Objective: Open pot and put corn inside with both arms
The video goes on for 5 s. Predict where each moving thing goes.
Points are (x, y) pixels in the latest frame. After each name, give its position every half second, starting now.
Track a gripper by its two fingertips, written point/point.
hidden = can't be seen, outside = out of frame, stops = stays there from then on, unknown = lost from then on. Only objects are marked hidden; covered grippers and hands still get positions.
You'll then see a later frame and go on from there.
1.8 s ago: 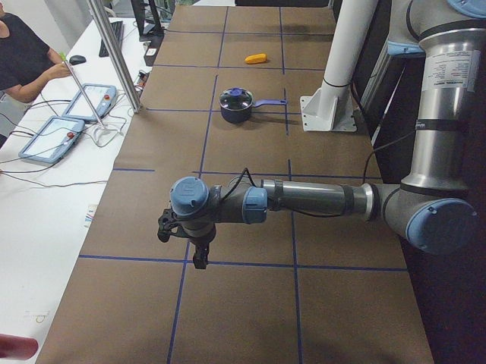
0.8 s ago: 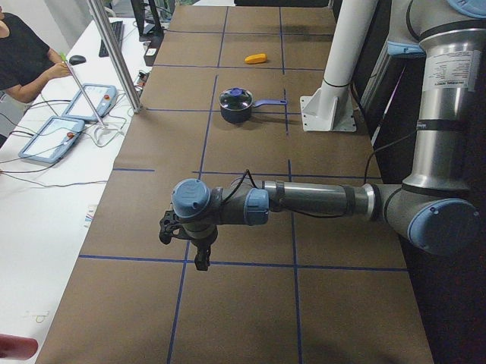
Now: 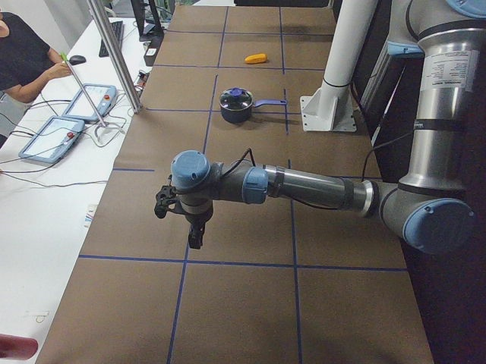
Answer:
robot's left gripper: (200, 244)/(206, 218) (213, 192)/(217, 169) (233, 137)/(235, 119) (240, 111)/(241, 97) (238, 95)/(239, 82) (233, 94)/(234, 82) (233, 96)/(234, 84) (236, 99)/(238, 87) stops

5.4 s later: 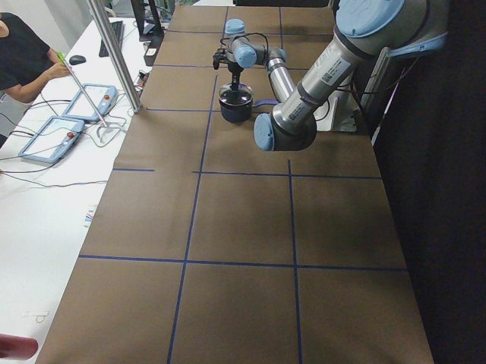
glass lid with blue knob: (235, 93) (233, 99) (232, 108) (232, 121) (233, 133) (235, 141) (238, 145) stops
robot's left gripper: (236, 94)/(237, 86) (235, 95)/(237, 86) (230, 109)/(233, 100) (231, 122)/(233, 113) (233, 135)/(235, 125) (238, 141)/(239, 131) (239, 146)/(240, 136) (238, 148)/(239, 138) (238, 147)/(239, 133) (236, 145)/(238, 130) (235, 141)/(236, 127)
robot's right gripper: (234, 2)/outside (234, 2)/outside (233, 1)/outside (232, 1)/outside (229, 4)/outside (229, 12)/(231, 7) (230, 23)/(232, 18) (231, 28)/(234, 23) (232, 30)/(235, 25) (235, 40)/(237, 35) (244, 50)/(245, 44)

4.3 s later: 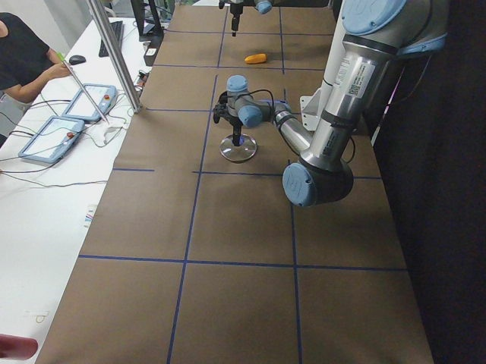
yellow corn cob: (256, 58) (256, 58) (256, 58) (256, 58) (256, 58) (256, 58) (256, 57) (253, 52) (248, 59) (244, 67) (240, 76)
robot's left gripper: (237, 146)/(239, 132) (236, 143)/(237, 129) (233, 139)/(233, 124) (232, 137)/(232, 122) (230, 136)/(231, 120) (227, 134)/(227, 118) (220, 134)/(219, 118) (206, 144)/(210, 127) (196, 166)/(204, 148) (184, 186)/(195, 166) (181, 194)/(193, 173)
robot's right gripper: (234, 35)/(236, 30) (240, 47)/(241, 41) (249, 53)/(249, 46) (253, 57)/(252, 50) (256, 61)/(254, 53) (256, 61)/(255, 56) (256, 59)/(255, 56) (253, 55)/(253, 52) (244, 54)/(244, 51) (241, 66)/(242, 62) (240, 83)/(241, 79)

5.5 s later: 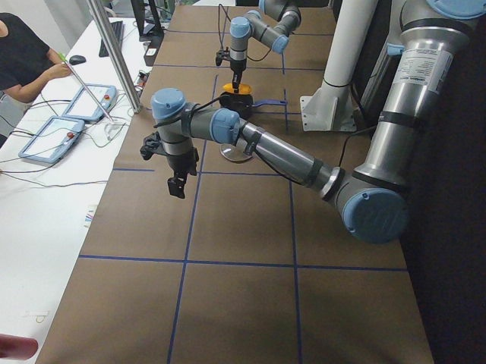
yellow corn cob: (237, 89) (236, 99) (235, 108) stops
robot's left gripper: (182, 198)/(193, 177) (190, 217)/(201, 195) (193, 242)/(203, 217) (207, 267)/(214, 239) (208, 279)/(217, 251) (205, 274)/(213, 246) (205, 276)/(214, 248) stops
robot's right gripper: (236, 93)/(237, 89) (235, 95)/(237, 88) (231, 89)/(235, 79) (226, 62)/(229, 54) (225, 36)/(225, 29) (227, 18)/(226, 11) (233, 6)/(231, 1) (243, 1)/outside stops

